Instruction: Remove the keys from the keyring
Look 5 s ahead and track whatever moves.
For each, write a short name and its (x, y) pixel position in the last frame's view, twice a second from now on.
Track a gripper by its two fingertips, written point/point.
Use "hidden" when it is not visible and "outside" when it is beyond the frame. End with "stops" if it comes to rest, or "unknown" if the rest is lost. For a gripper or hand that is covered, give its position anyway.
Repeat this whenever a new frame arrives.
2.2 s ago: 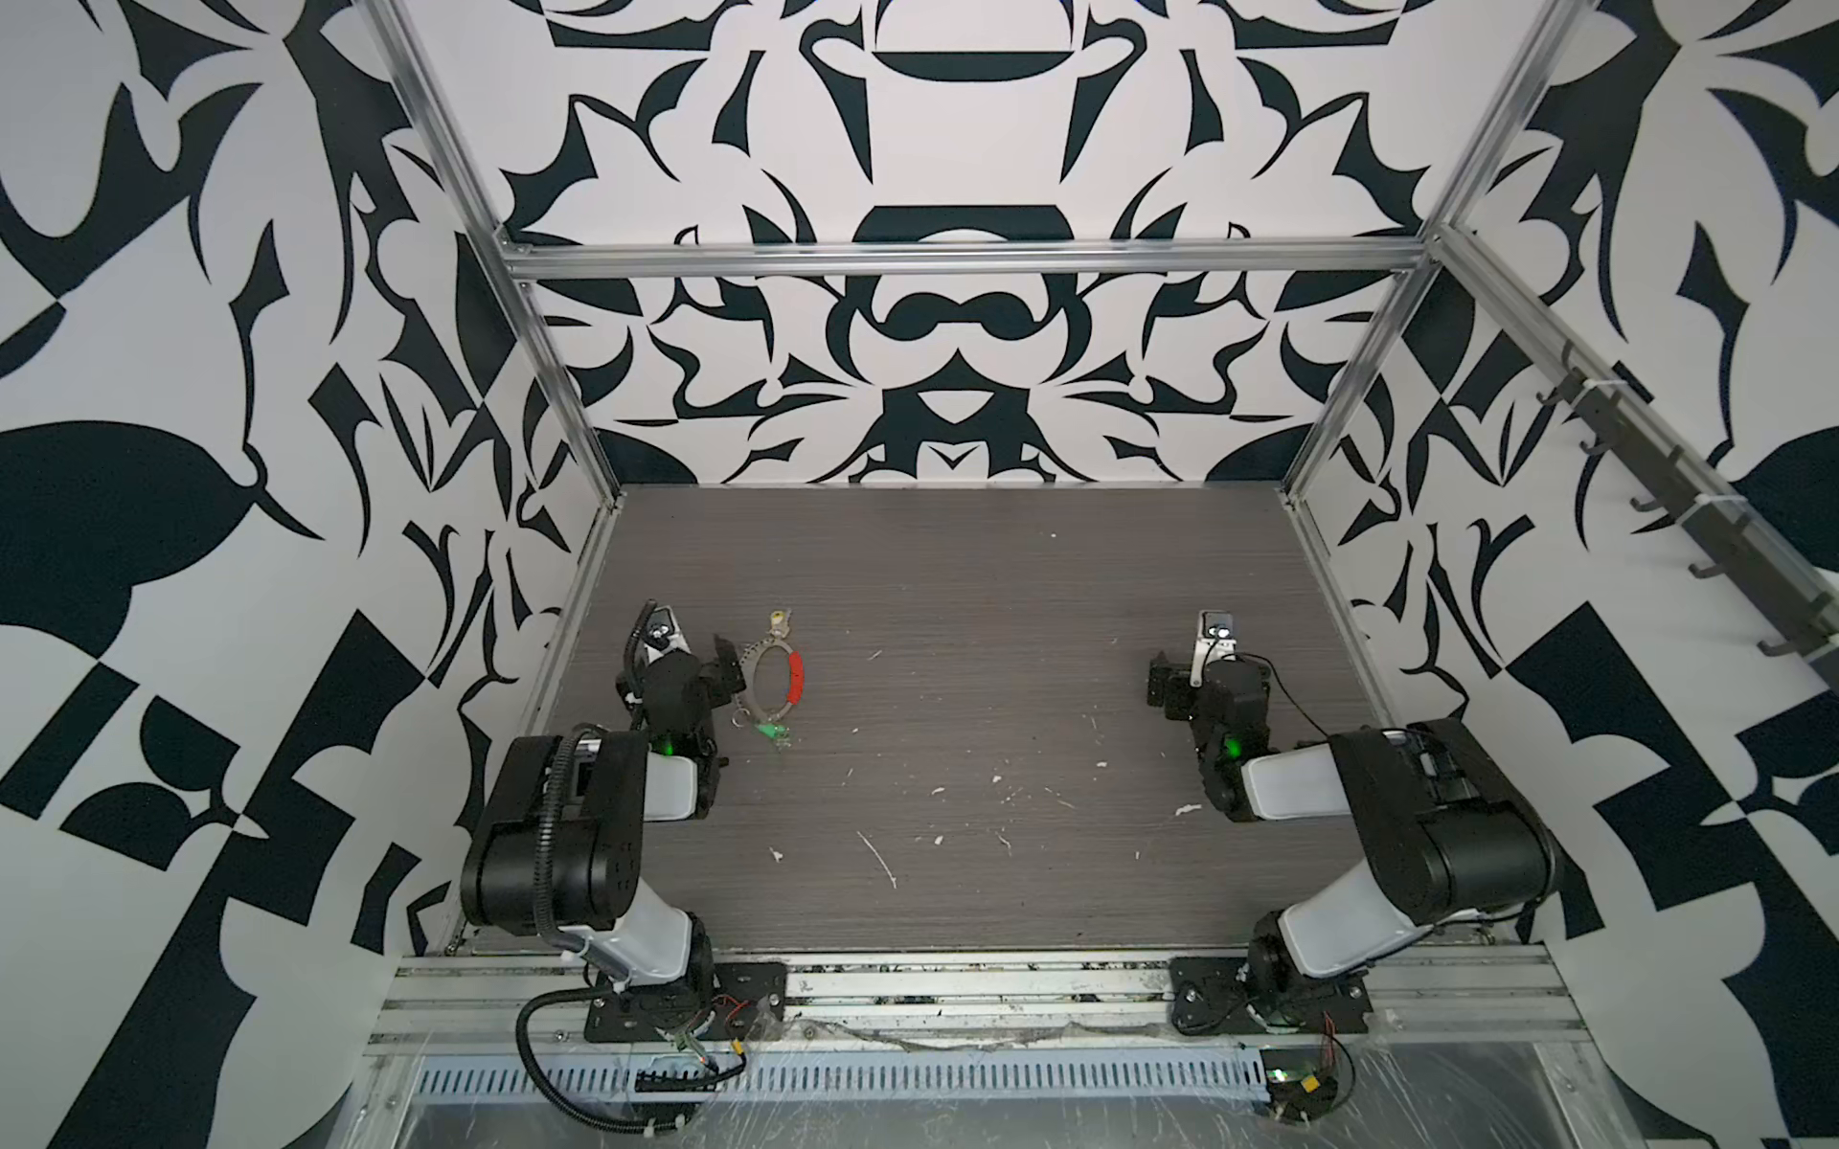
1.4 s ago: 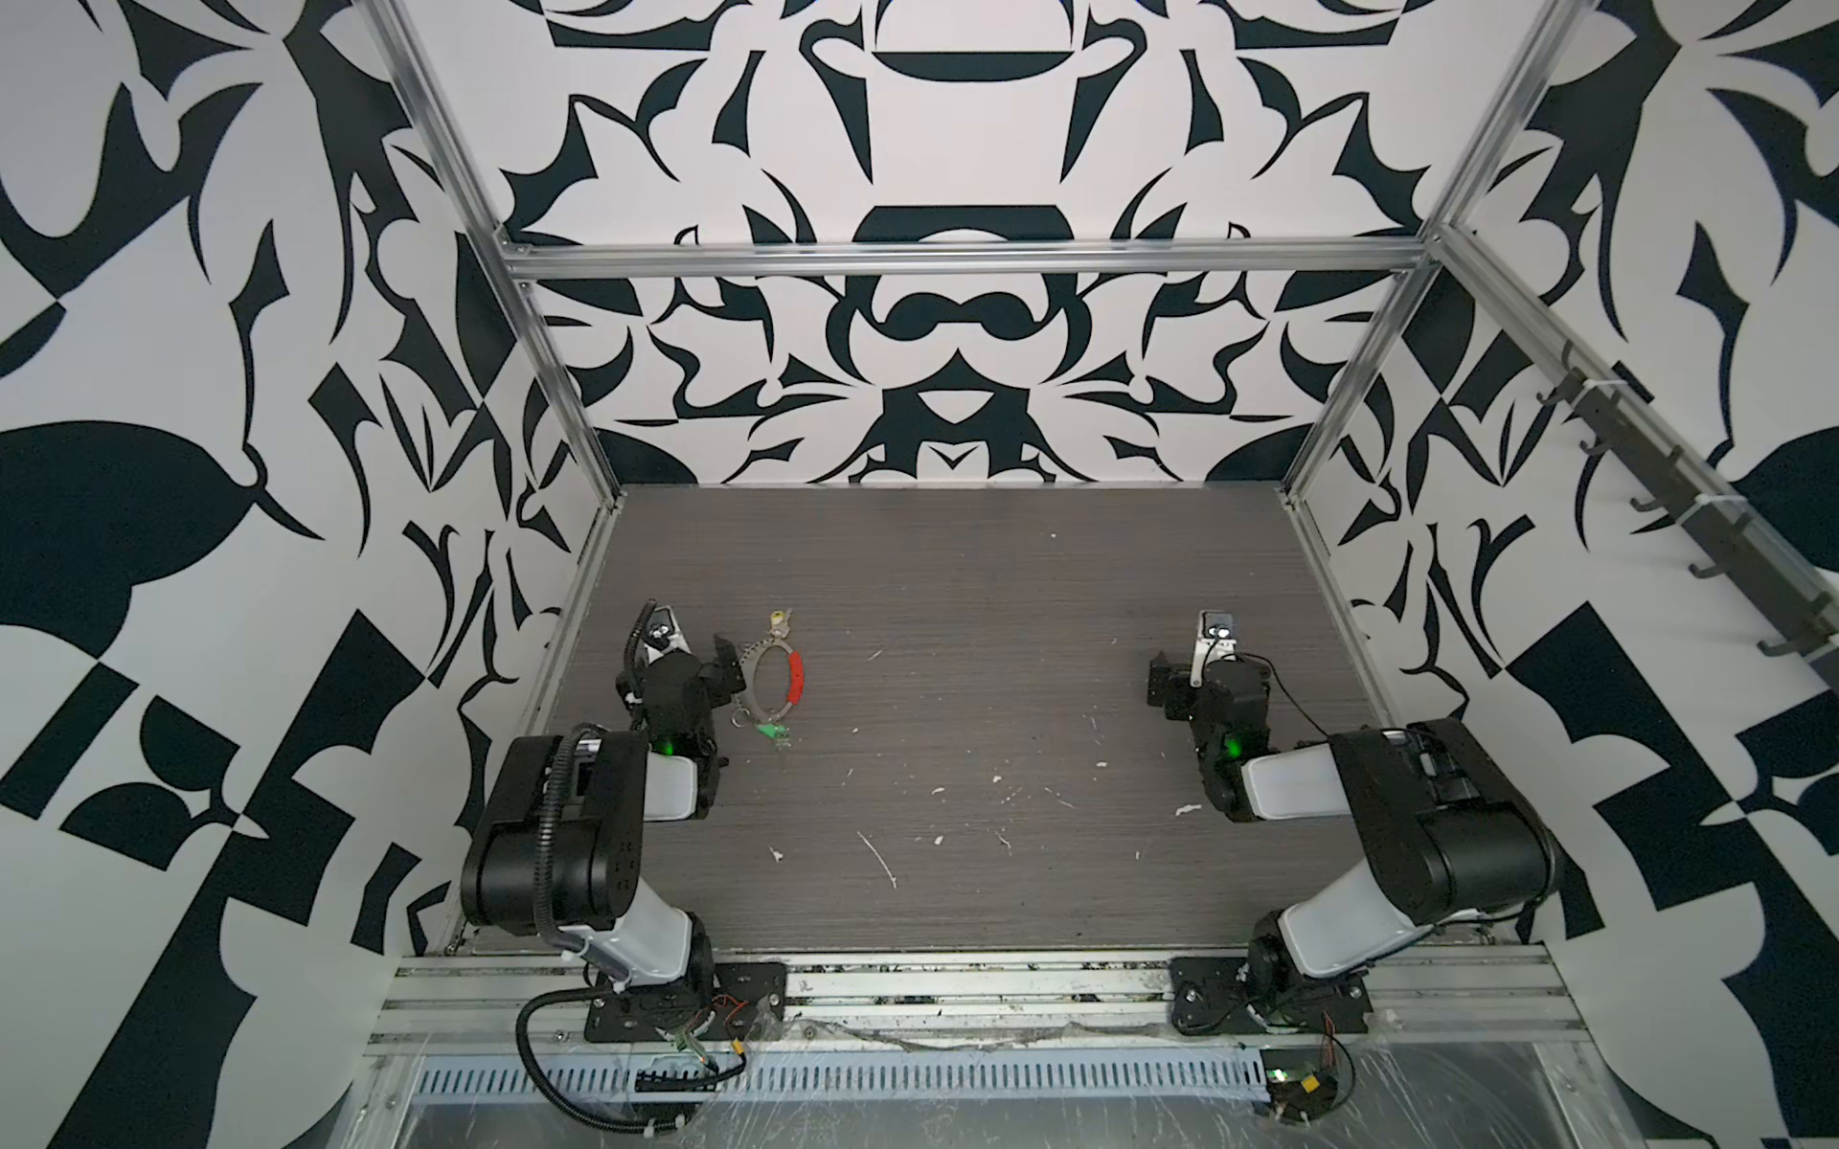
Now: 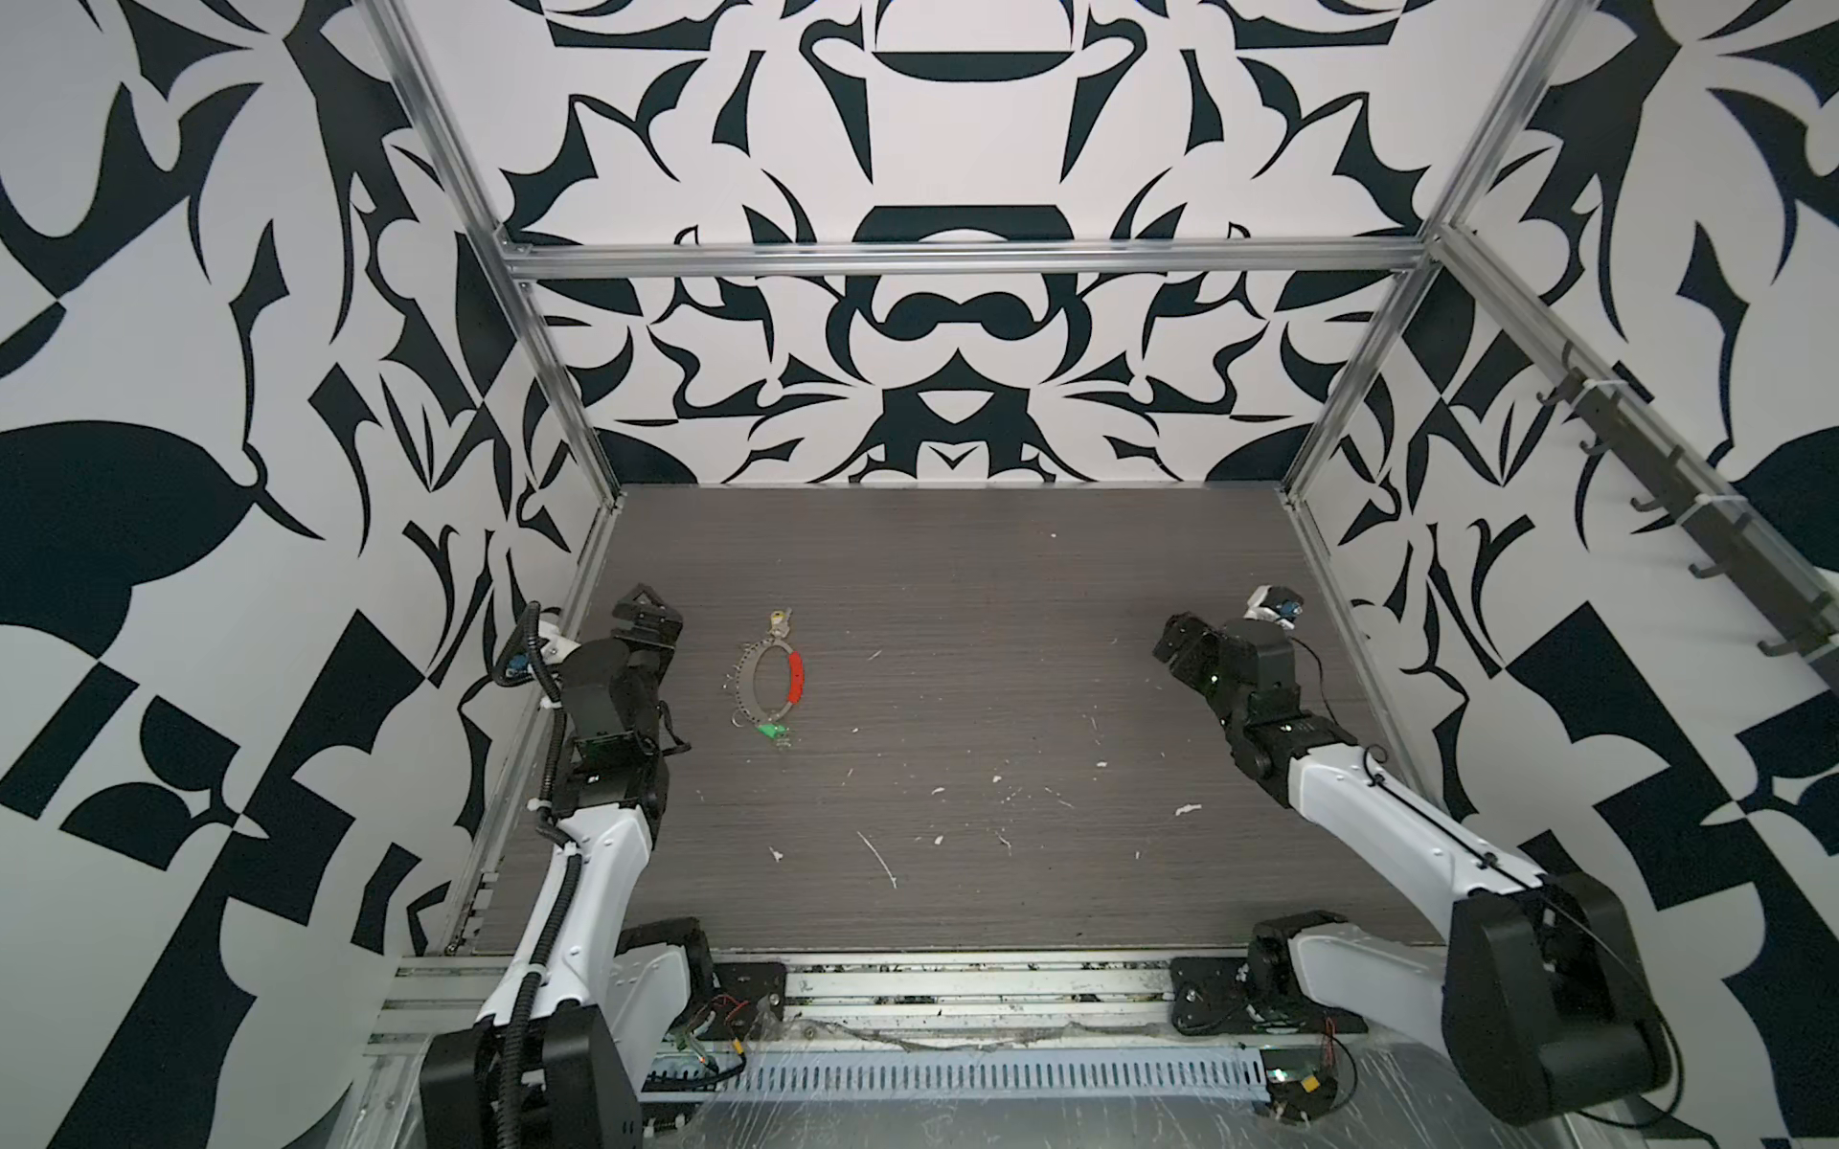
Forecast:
large metal keyring with red sleeve: (770, 678) (770, 678) (770, 678) (770, 678) (770, 678) (770, 678) (796, 692) (839, 704) stops
key with yellow tag: (779, 623) (779, 623) (779, 623) (779, 623) (779, 623) (781, 623) (822, 646) (894, 672) stops
robot's left gripper: (618, 649)/(644, 589) (719, 679)/(744, 640) (731, 707)/(758, 674) (731, 669)/(753, 643) (723, 624)/(737, 607) (747, 629)/(756, 618) (811, 652)/(820, 642) (878, 652)/(893, 641) (860, 656)/(892, 641) (875, 703)/(892, 694) (867, 682)/(881, 677)
robot's right gripper: (1173, 622)/(1229, 659) (1058, 670)/(1109, 680) (1022, 697)/(1064, 697) (1016, 691)/(1053, 691) (1013, 695)/(1045, 694) stops

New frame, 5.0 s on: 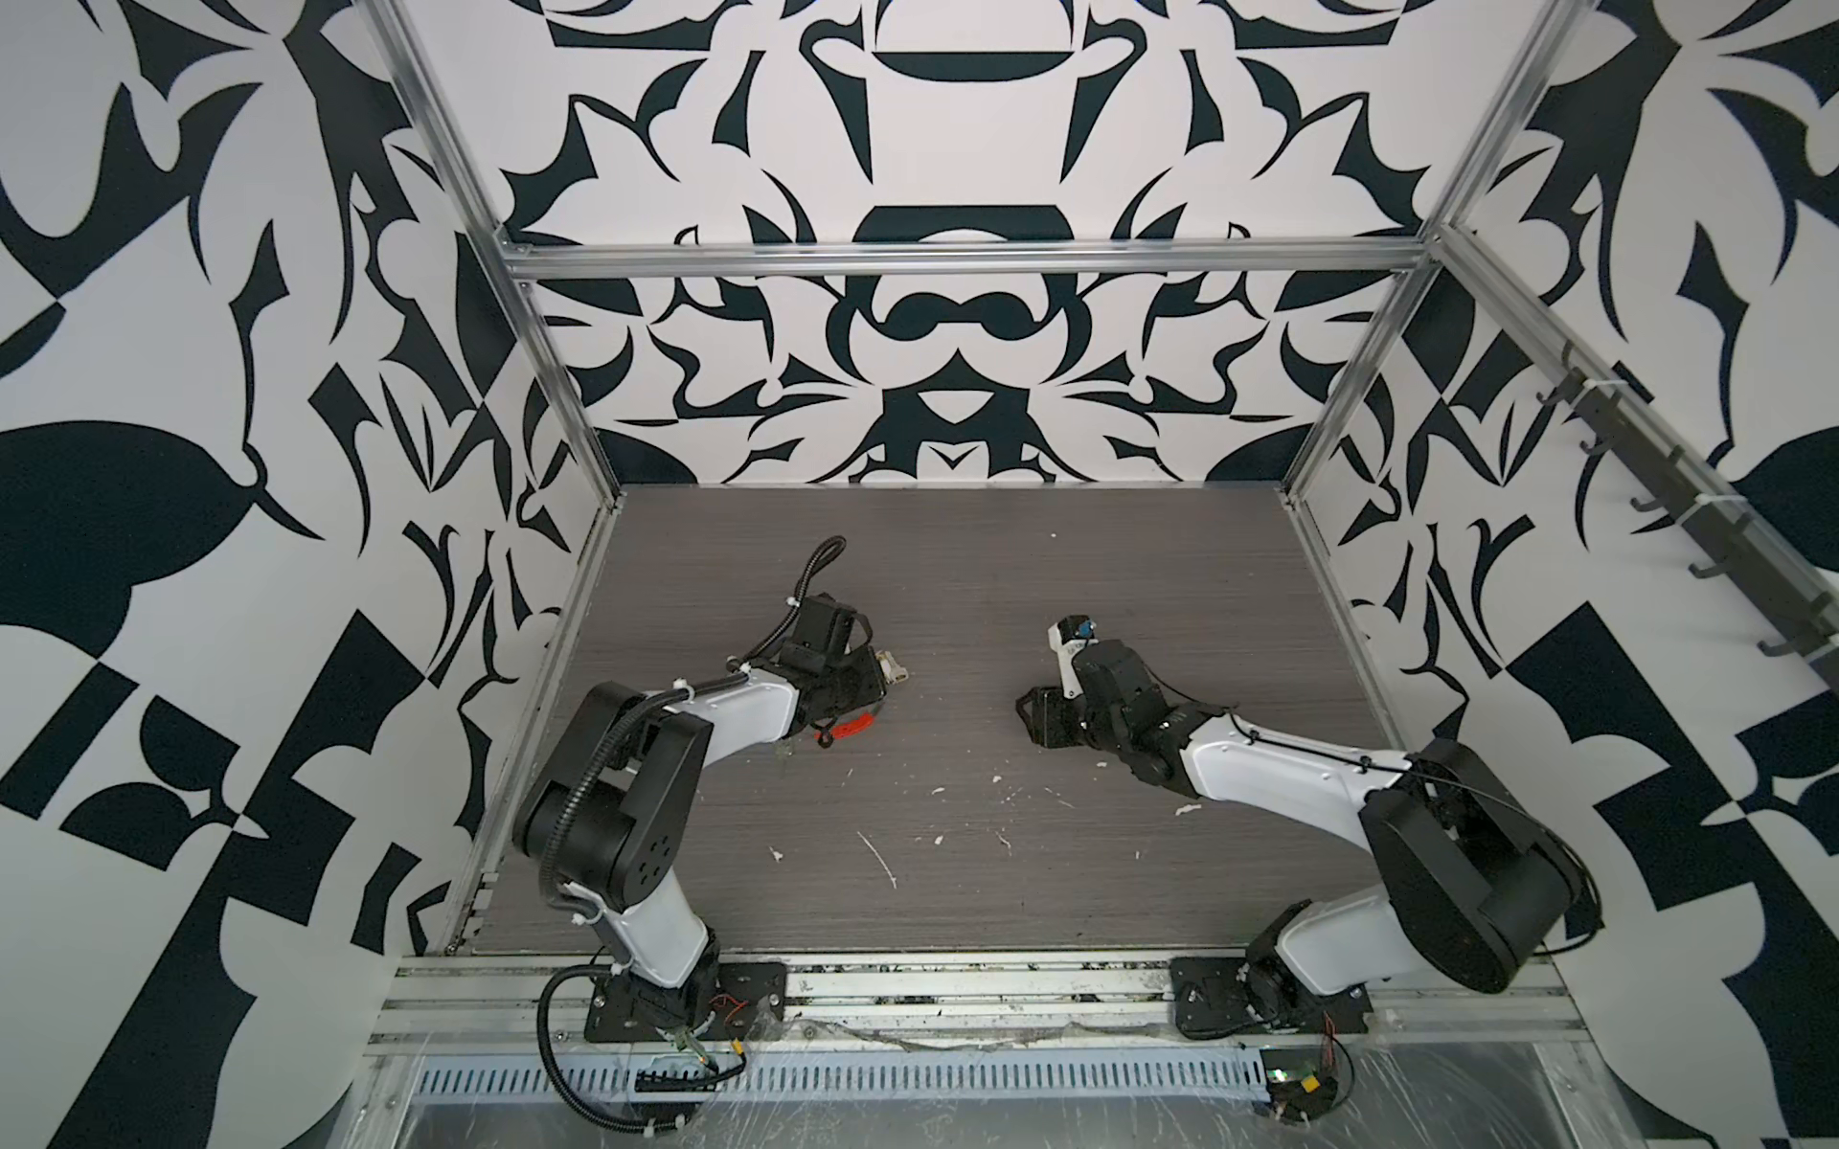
large metal keyring with red sleeve: (839, 704) (839, 704) (842, 704) (849, 709) (859, 710) (892, 712) (956, 728) (987, 741) (996, 741) (1000, 738) (1011, 735)
key with green tag: (782, 738) (782, 738) (782, 738) hidden hidden hidden (988, 804) (982, 810) (991, 794) (1000, 781) (1006, 787)
key with yellow tag: (894, 672) (894, 672) (897, 672) (897, 676) (906, 684) (936, 698) (970, 706) (987, 710) (988, 716) (991, 718) (1008, 713)
robot's left gripper: (867, 682)/(881, 676) (875, 676)/(886, 672) (877, 679)/(890, 675) (883, 683)/(889, 682) (894, 680)/(894, 680) (923, 661)/(923, 661) (973, 667)/(973, 667) (982, 677)/(982, 677) (986, 681)/(986, 681) (990, 680)/(990, 680) (939, 638)/(985, 665)
robot's right gripper: (1019, 706)/(1051, 703) (1019, 706)/(1051, 703) (1019, 706)/(1051, 702) (1018, 704)/(1051, 701) (1019, 705)/(1051, 701) (1013, 694)/(1043, 688) (1017, 676)/(1036, 657) (1002, 692)/(1008, 677) (1000, 701)/(1001, 693) (997, 693)/(997, 693) (1017, 683)/(1017, 682)

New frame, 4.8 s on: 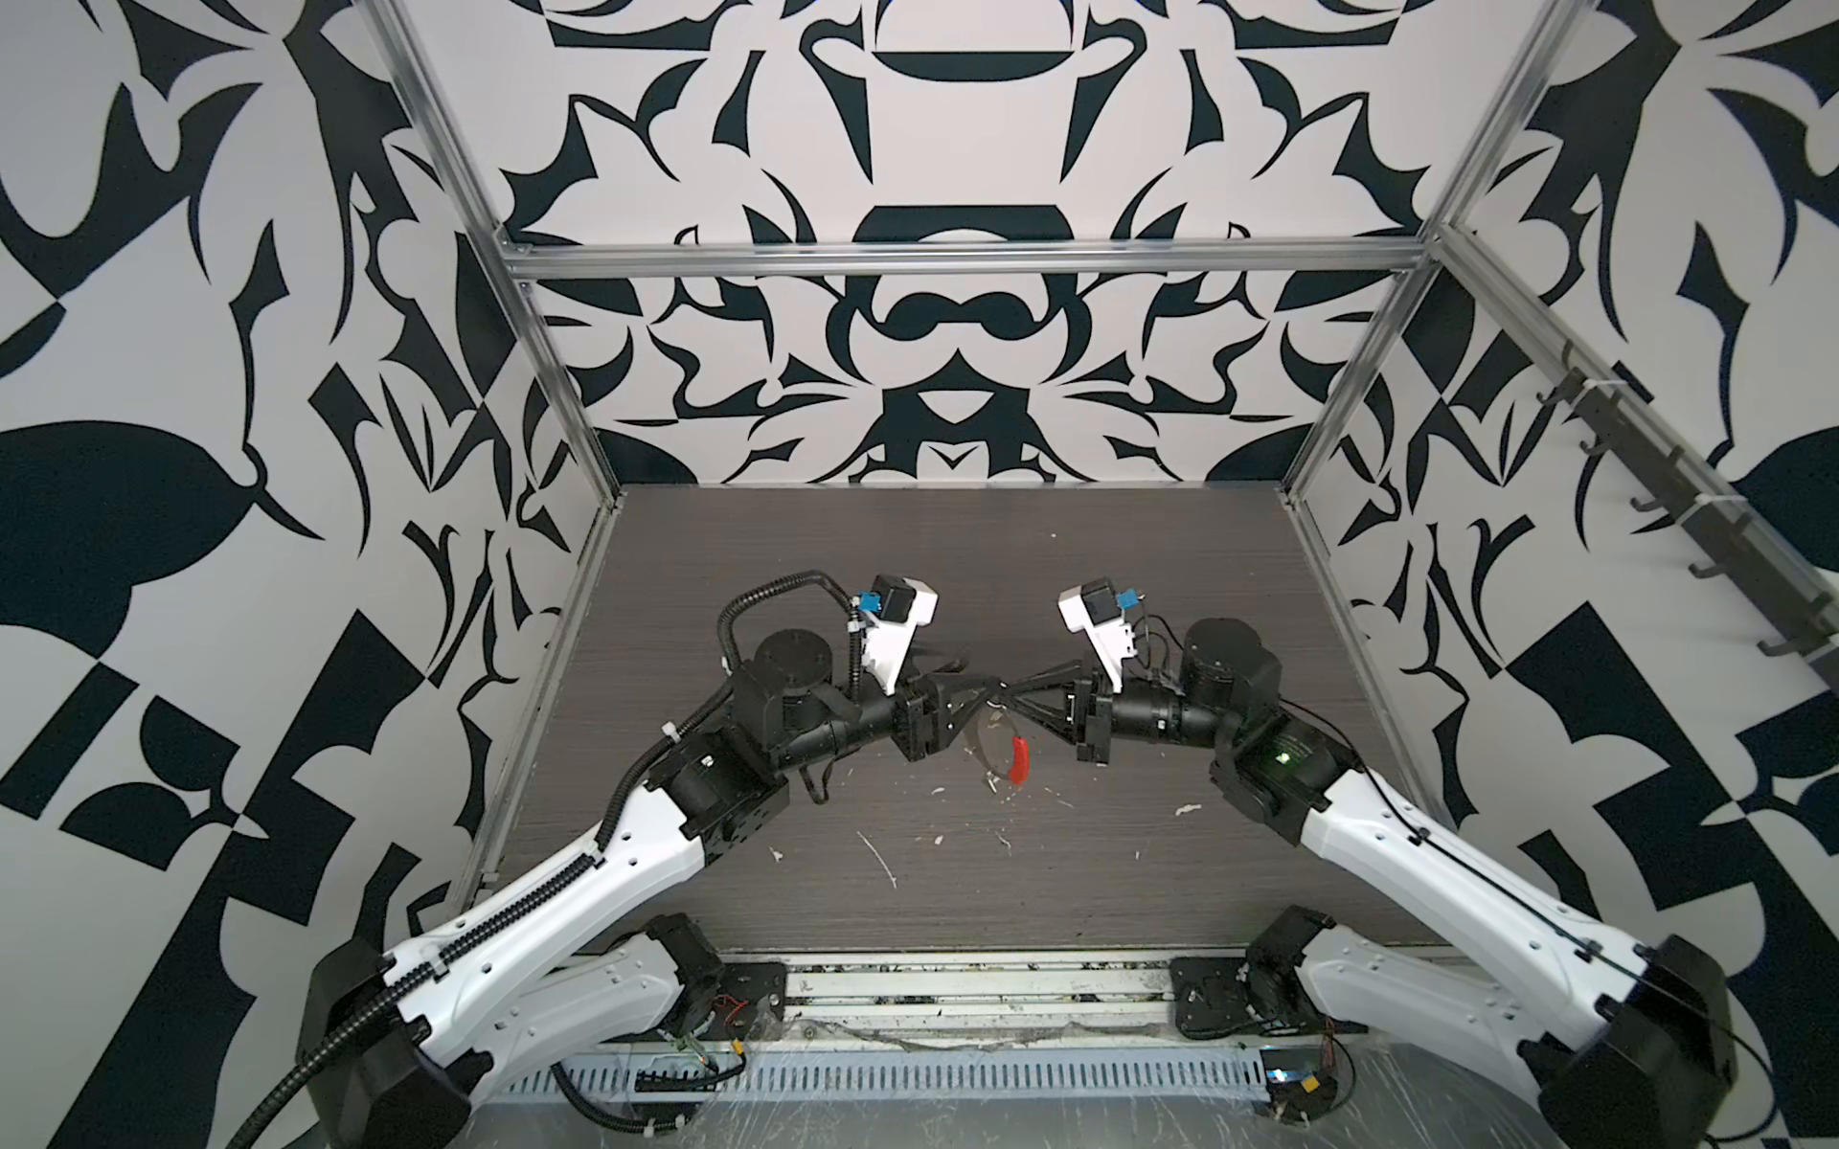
large metal keyring with red sleeve: (997, 741) (1031, 727) (1037, 723) (1012, 742) (996, 746) stops
key with yellow tag: (994, 715) (1029, 710) (1035, 702) (1011, 710) (1000, 714) (1001, 712) (995, 712) (999, 714) (1009, 711) (997, 696) (994, 703)
robot's left gripper: (969, 655)/(997, 680) (934, 643)/(975, 660) (979, 652)/(1000, 664) (973, 644)/(987, 657) (978, 669)/(983, 680) (987, 678)/(991, 689) (994, 674)/(997, 681) (993, 679)/(993, 679) (998, 680)/(998, 680) (994, 666)/(994, 666) (991, 680)/(991, 680)
robot's right gripper: (1003, 693)/(1003, 693) (1036, 678)/(1036, 678) (1045, 672)/(1045, 672) (1001, 705)/(1001, 704) (1008, 687)/(1009, 686) (1010, 680)/(1010, 680) (1004, 676)/(1004, 676) (1002, 677)/(1012, 664) (1036, 678)/(1053, 662) (1001, 717)/(1014, 700) (1026, 723)/(1044, 697)

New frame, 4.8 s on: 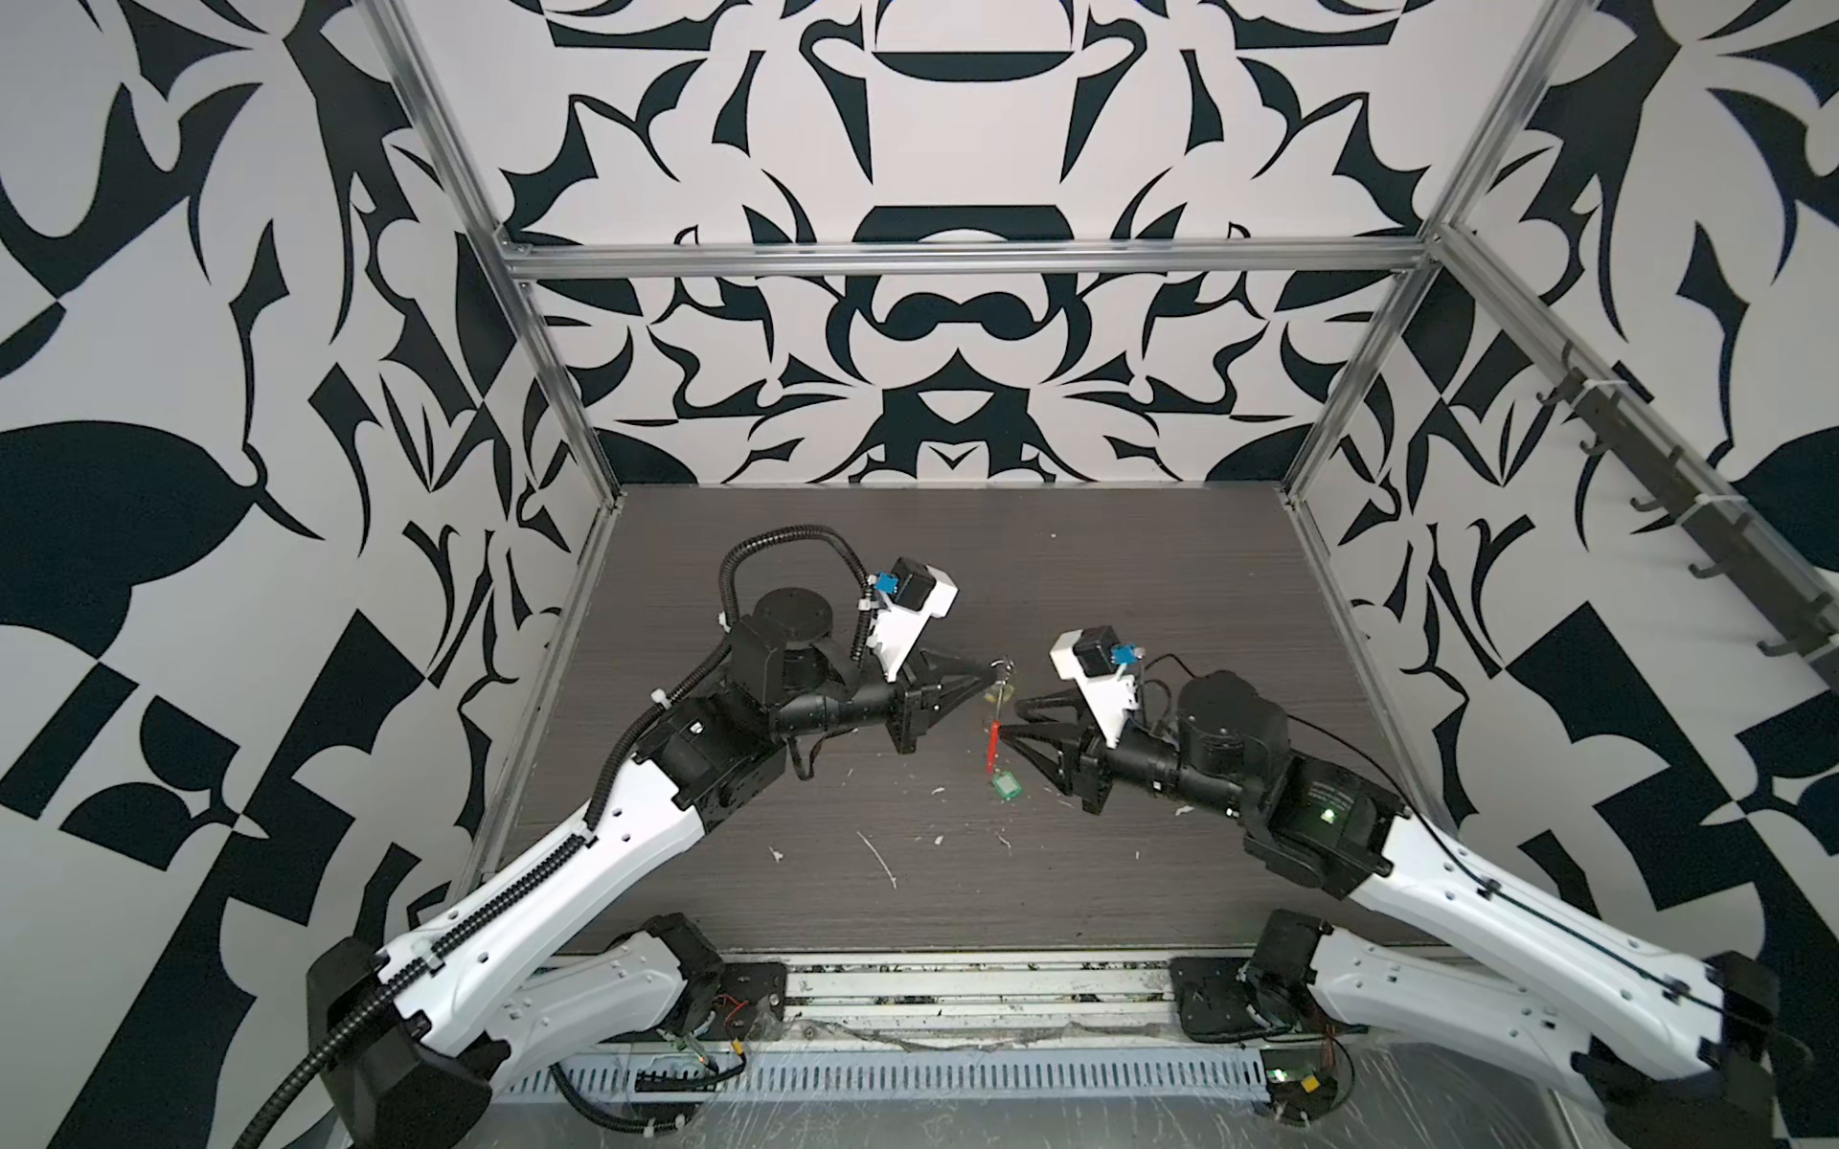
large metal keyring with red sleeve: (997, 727) (1003, 744) (1003, 758) (1017, 758) (1009, 758) (1011, 753) (1023, 761) (1016, 757) (1009, 753) (1003, 750) (997, 730)
key with green tag: (1009, 787) (988, 793) (991, 824) (1014, 813) (1000, 810) (991, 813) (1011, 824) (996, 819) (980, 813) (991, 813) (1003, 776)
key with yellow tag: (997, 692) (988, 724) (1003, 735) (997, 738) (991, 738) (1017, 727) (1020, 741) (1011, 738) (1003, 735) (1000, 730) (988, 715)
robot's left gripper: (993, 674)/(993, 674) (994, 692)/(994, 692) (994, 705)/(994, 705) (995, 708)/(995, 708) (995, 708)/(995, 709) (971, 678)/(983, 702) (993, 696)/(1002, 717) (1003, 709)/(1004, 713) (997, 704)/(997, 704) (988, 697)/(988, 697) (981, 681)/(981, 681)
robot's right gripper: (1004, 730)/(1018, 708) (1028, 725)/(1044, 693) (1010, 726)/(1017, 700) (1010, 713)/(1015, 698) (1004, 704)/(1004, 703) (1015, 695)/(1015, 695) (1016, 709)/(1016, 709) (1008, 708)/(1009, 708) (1007, 705)/(1018, 684) (1032, 710)/(1049, 679) (1013, 731)/(1030, 697)

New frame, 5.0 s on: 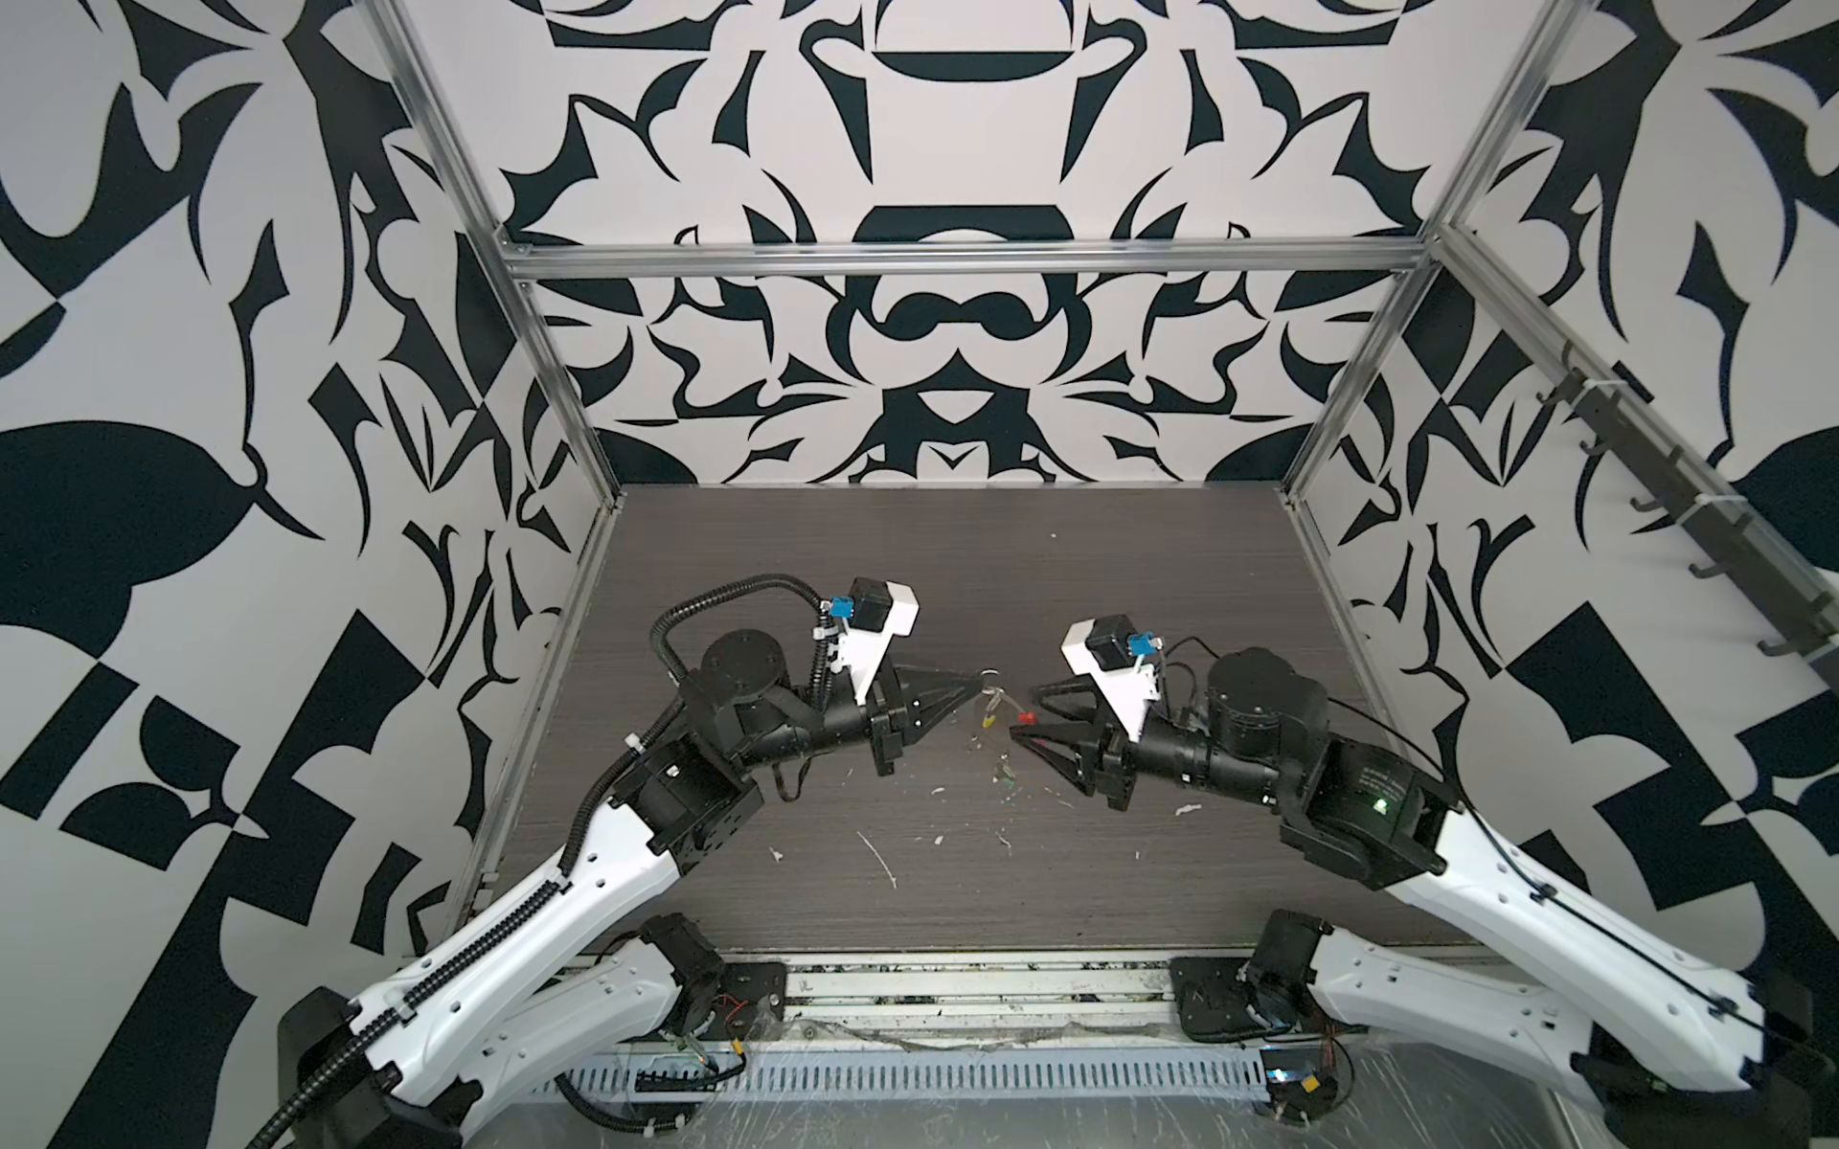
large metal keyring with red sleeve: (997, 730) (993, 723) (990, 717) (992, 712) (996, 708) (998, 707) (1000, 707) (1003, 707) (1003, 695) stops
key with green tag: (1003, 776) (989, 782) (993, 773) (998, 770) (1002, 766) (1001, 772) (1006, 768) (1011, 764) (1009, 764) (1017, 747) (1023, 744)
key with yellow tag: (988, 715) (985, 705) (983, 698) (984, 687) (982, 679) stops
robot's left gripper: (981, 681)/(981, 681) (976, 673)/(976, 673) (974, 671)/(974, 671) (973, 662)/(973, 662) (972, 654)/(972, 654) (969, 659)/(969, 659) (966, 651)/(966, 651) stops
robot's right gripper: (1013, 731)/(1030, 697) (1005, 726)/(1018, 703) (1004, 718)/(1006, 714) (1007, 707)/(1010, 704) (1007, 708)/(1010, 704) (1012, 705)/(1014, 701) stops

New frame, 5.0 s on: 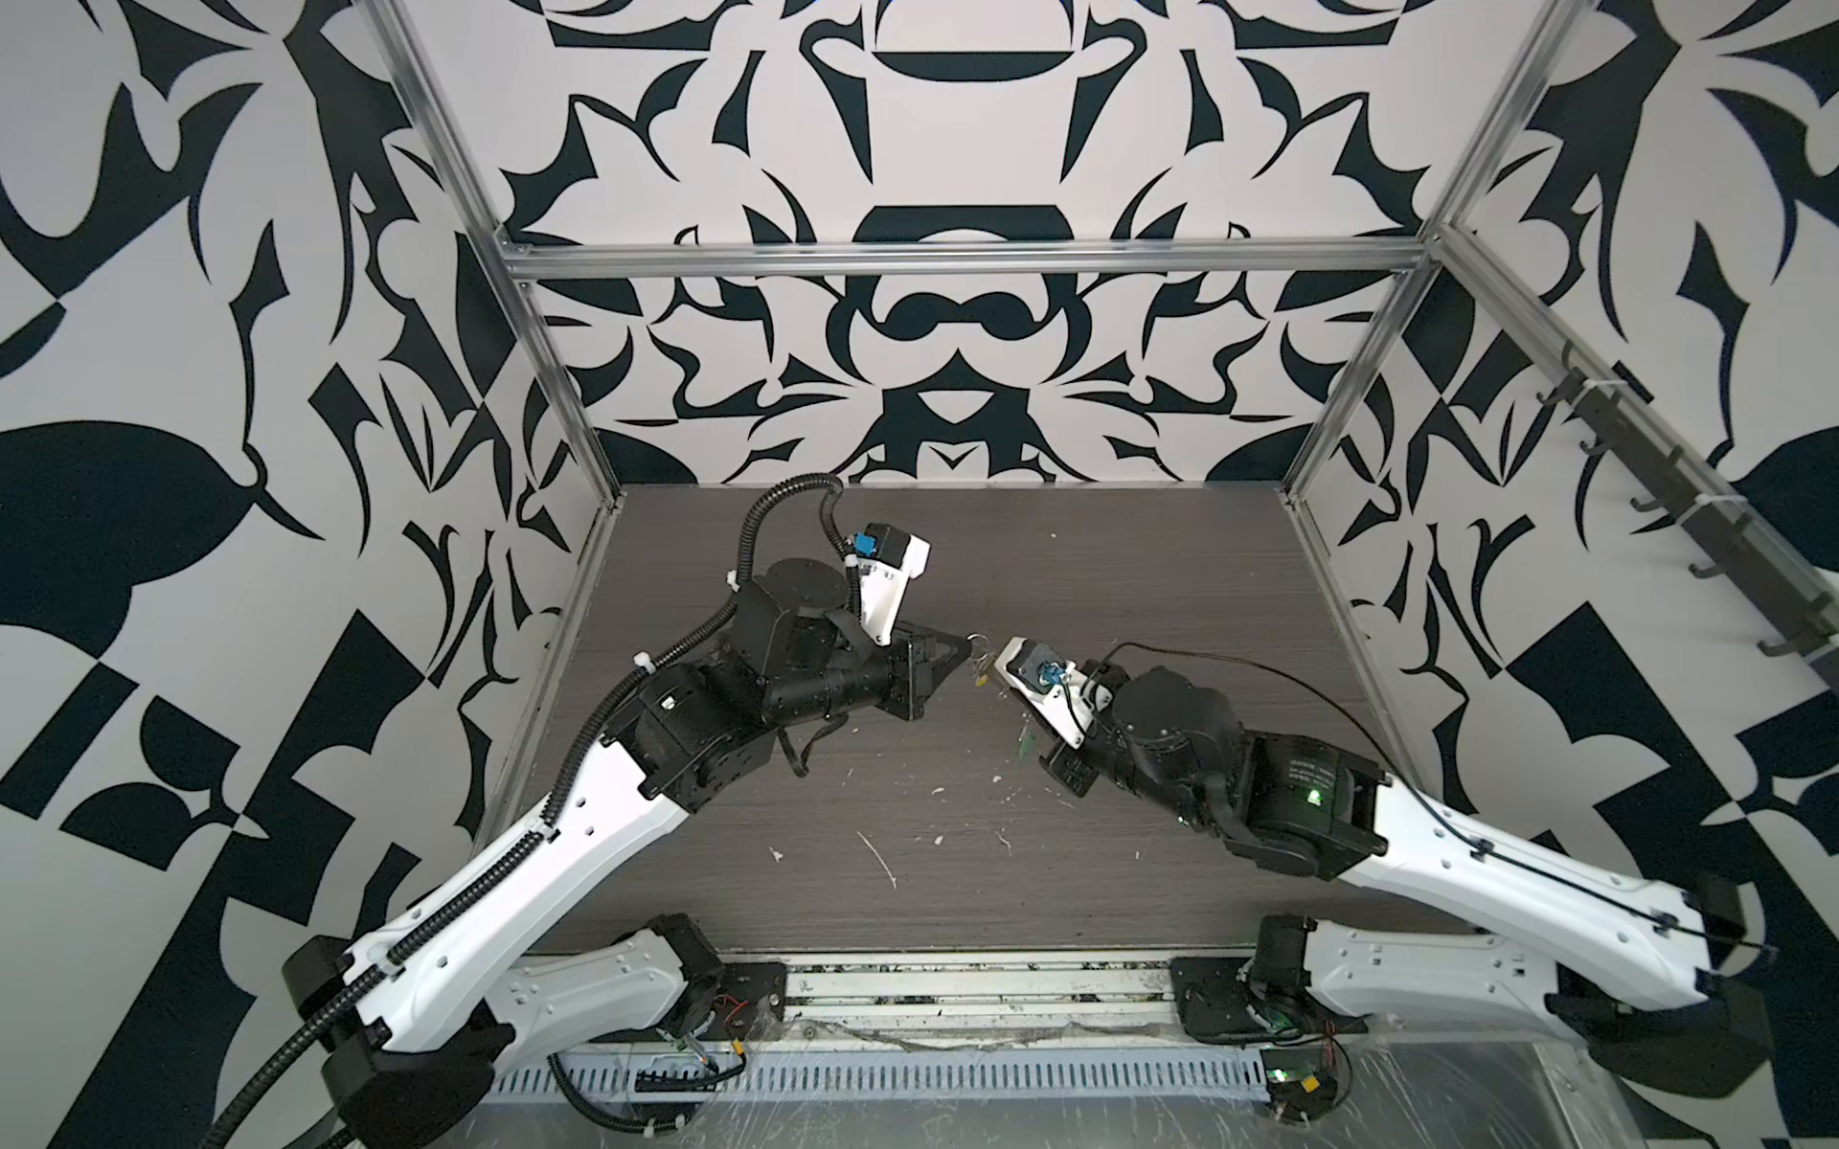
large metal keyring with red sleeve: (1009, 689) (1003, 695) (991, 730) (959, 723) (982, 752) (969, 780) (980, 765) (978, 776) (969, 763) stops
key with green tag: (1023, 744) hidden (980, 822) (942, 787) (971, 823) (971, 879) (974, 824) (971, 854) (958, 827) (963, 805) (963, 807)
key with yellow tag: (983, 669) (983, 664) (974, 695) (977, 702) (980, 713) (986, 722) (987, 736) (980, 738) (968, 735) stops
robot's left gripper: (965, 645)/(965, 645) (964, 642)/(964, 642) (965, 656)/(965, 656) (963, 678)/(963, 678) (969, 691)/(969, 691) (975, 707)/(975, 707) (977, 716)/(977, 716) (972, 709)/(972, 709) (963, 699)/(963, 699) stops
robot's right gripper: (1014, 691)/(1017, 687) (1007, 693)/(1009, 689) (979, 737)/(993, 709) (1009, 733)/(1023, 708) (992, 737)/(1009, 707) (982, 738)/(999, 706) (1014, 731)/(1031, 693) (1000, 696)/(1012, 668) (978, 710)/(984, 689) (973, 707)/(976, 696) (969, 701)/(970, 698)

